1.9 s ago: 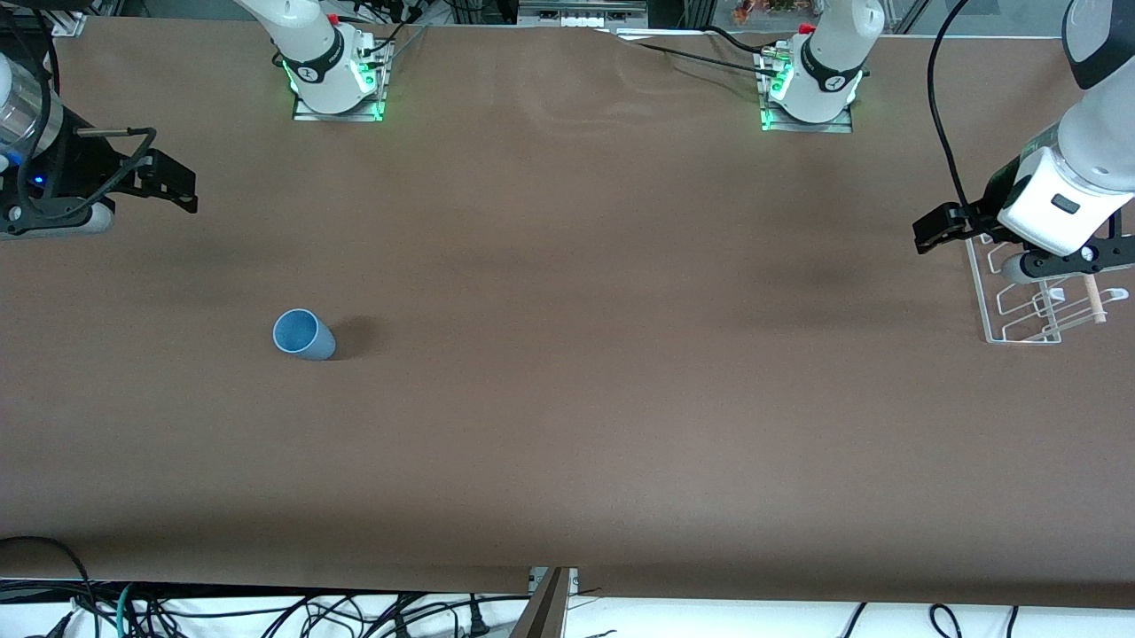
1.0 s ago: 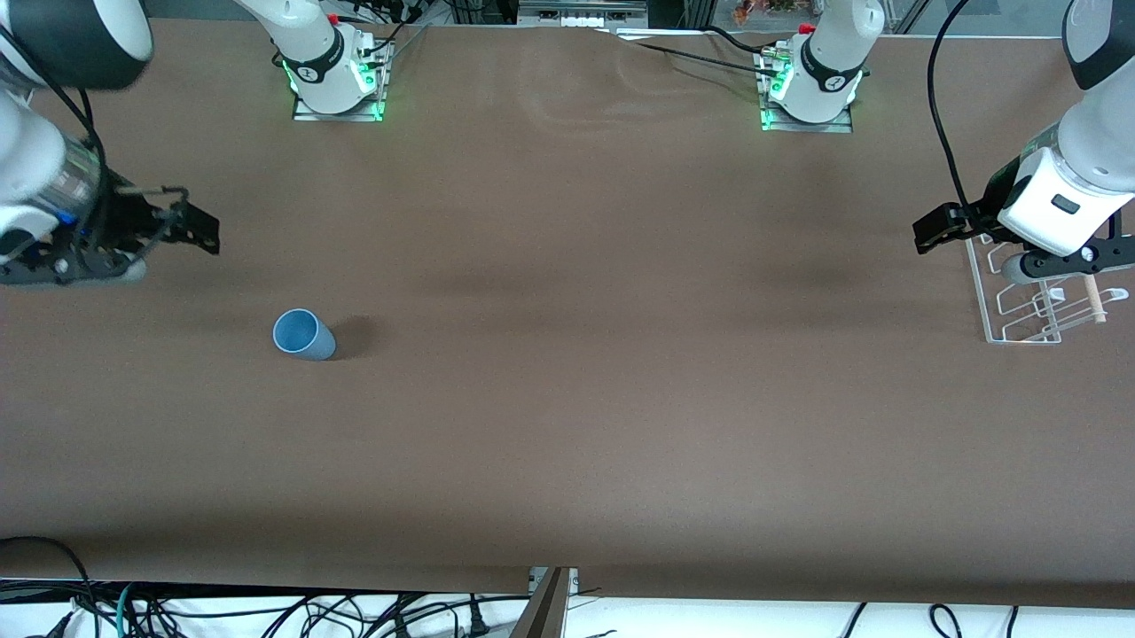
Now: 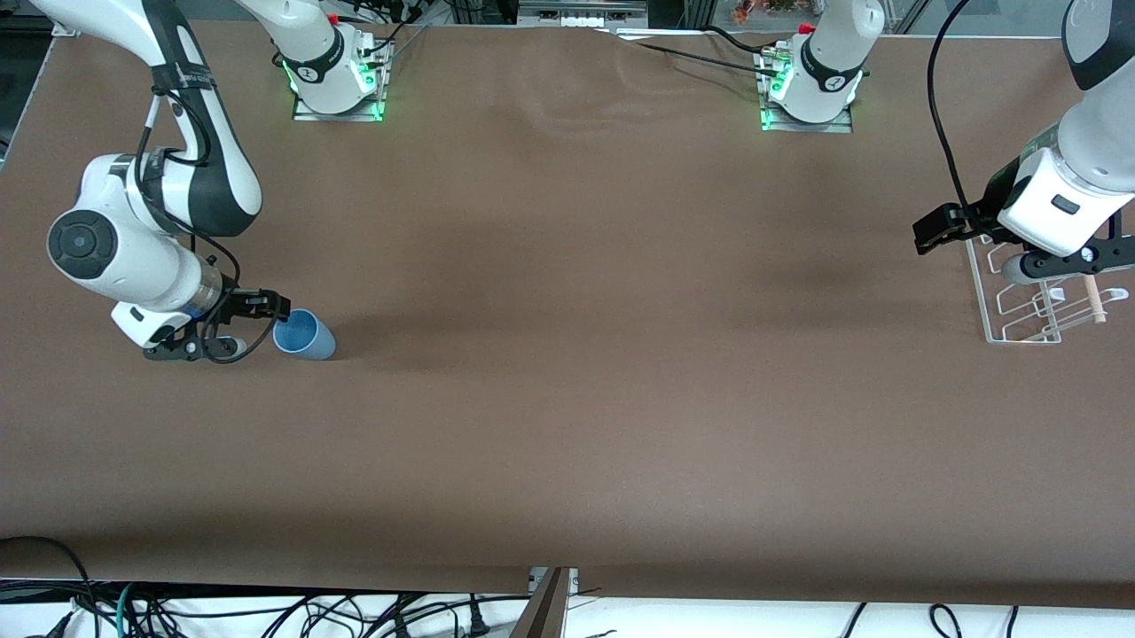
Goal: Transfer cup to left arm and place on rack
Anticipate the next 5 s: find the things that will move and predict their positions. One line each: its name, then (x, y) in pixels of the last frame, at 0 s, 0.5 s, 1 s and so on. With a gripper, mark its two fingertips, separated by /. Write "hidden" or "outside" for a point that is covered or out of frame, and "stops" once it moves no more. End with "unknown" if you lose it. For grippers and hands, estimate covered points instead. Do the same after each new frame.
blue plastic cup: (303, 333) (303, 333) (303, 333) (309, 333) (366, 341) (468, 328) (537, 315) (579, 299) (592, 290) stops
robot's left gripper: (920, 246)/(989, 236) (920, 246)/(989, 236) (920, 246)/(989, 236) (920, 246)/(989, 236) (920, 246)/(989, 236) (919, 257)/(988, 248) (880, 259)/(949, 263) (751, 292)/(810, 334) (700, 310)/(733, 366) (643, 267)/(659, 321) (626, 254)/(638, 308)
robot's right gripper: (229, 318)/(281, 316) (240, 326)/(290, 324) (258, 331)/(292, 330) (285, 332)/(287, 332) (337, 344)/(340, 344) (449, 325)/(451, 325) (520, 310)/(522, 310) (555, 297)/(557, 298) (572, 285)/(574, 285) stops

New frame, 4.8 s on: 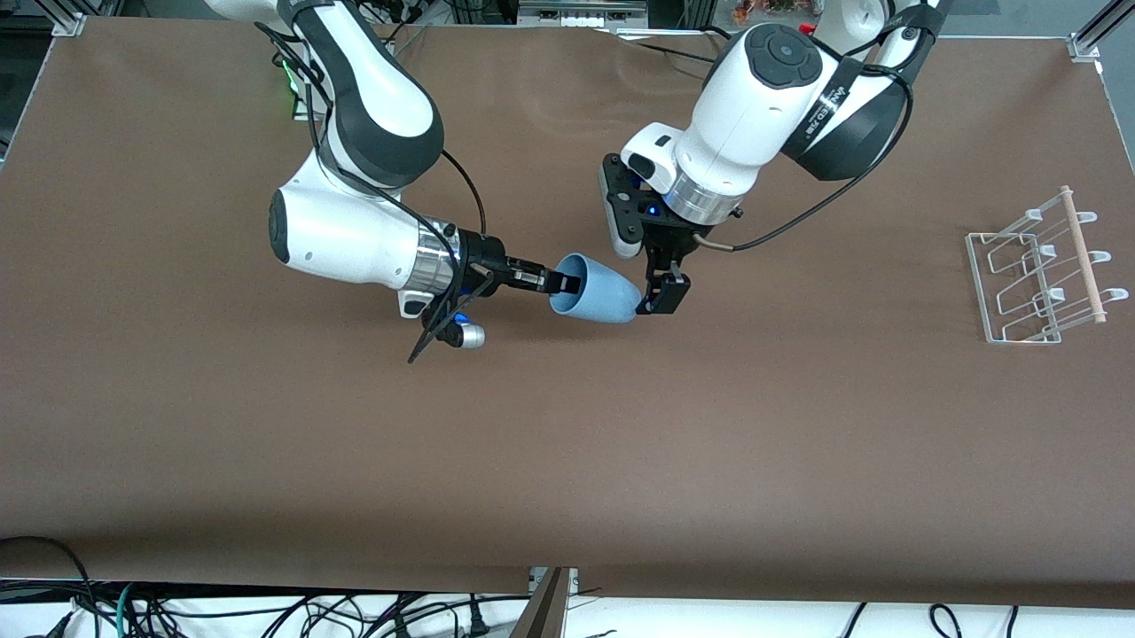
blue plastic cup: (596, 289) (598, 288) (599, 287) (636, 289) (738, 294) (840, 299) (961, 258) (1016, 223) (1041, 199) (1056, 180) (1061, 178)
robot's left gripper: (630, 255)/(643, 309) (622, 264)/(634, 317) (621, 284)/(630, 320) (626, 287)/(635, 324) (690, 278)/(707, 316) (845, 261)/(870, 295) (973, 208)/(1001, 235) (1018, 180)/(1053, 198) (1042, 159)/(1079, 171) (1063, 138)/(1103, 151) (1070, 139)/(1109, 153)
robot's right gripper: (574, 285)/(576, 285) (576, 282)/(578, 283) (577, 281)/(579, 281) (569, 279)/(586, 284) (521, 293)/(554, 306) (403, 316)/(449, 325) (276, 321)/(334, 323) (179, 291)/(246, 293) (117, 241)/(186, 246) (73, 225)/(146, 231) (78, 231)/(151, 236)

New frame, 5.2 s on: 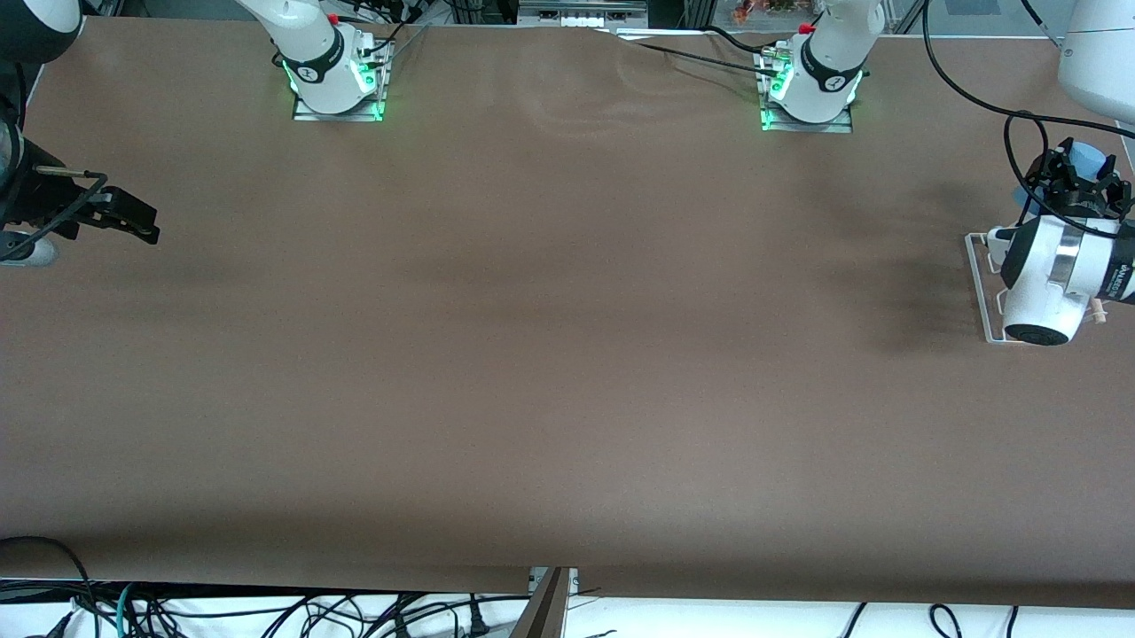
blue plastic cup: (1061, 181) (1062, 184) (1062, 187) (1060, 190) (1057, 195) (1014, 223) (1004, 230) (1004, 230) hidden hidden (1004, 230)
robot's left gripper: (1071, 141)/(1109, 157) (1074, 144)/(1112, 161) (1074, 148)/(1110, 165) (1072, 152)/(1108, 169) (1069, 154)/(1104, 172) (1068, 156)/(1105, 175) (1064, 158)/(1117, 183) (1056, 181)/(1118, 201) (1013, 216)/(1085, 238) (941, 223)/(1018, 233) (952, 221)/(1024, 225)

